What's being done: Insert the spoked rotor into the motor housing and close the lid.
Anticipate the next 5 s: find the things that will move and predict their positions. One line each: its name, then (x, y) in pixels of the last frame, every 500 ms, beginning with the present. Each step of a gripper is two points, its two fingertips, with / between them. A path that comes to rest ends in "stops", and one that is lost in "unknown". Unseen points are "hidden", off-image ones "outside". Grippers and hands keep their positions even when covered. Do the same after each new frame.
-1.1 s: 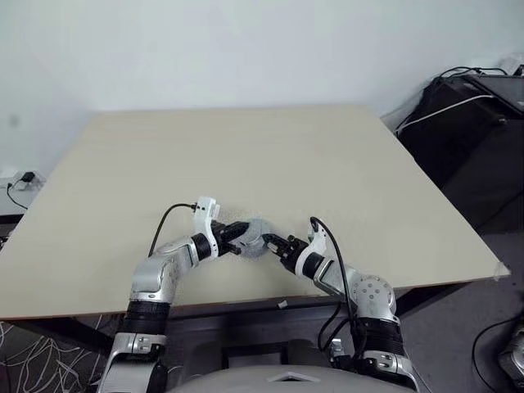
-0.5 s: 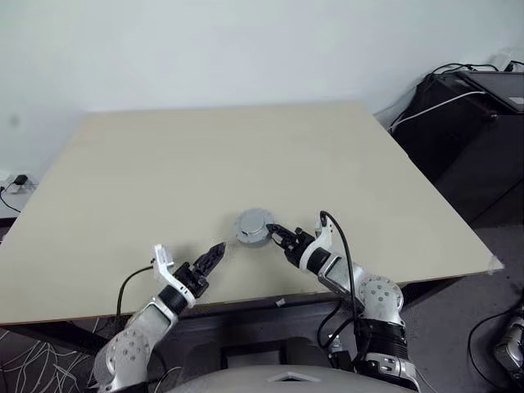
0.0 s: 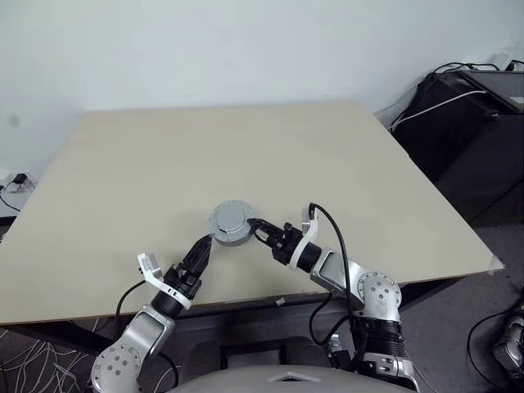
grey round motor housing with lid: (232, 223) (221, 233) (220, 234) (220, 234) (223, 235) (181, 216) (172, 212) (178, 197) (178, 203) (175, 209) (176, 212)
left gripper: (210, 235)/(210, 244) (218, 228)/(219, 242) (215, 228)/(215, 238) (216, 228)/(215, 236) (218, 228)/(217, 236) (175, 210)/(176, 219) (169, 205)/(170, 214) (176, 189)/(176, 197) (181, 190)/(179, 201) (177, 197)/(177, 207) (181, 217)/(183, 224)
right gripper: (247, 220)/(251, 228) (237, 229)/(240, 237) (235, 230)/(238, 239) (235, 229)/(238, 237) (237, 232)/(245, 244) (278, 242)/(257, 246) (292, 233)/(267, 254) stops

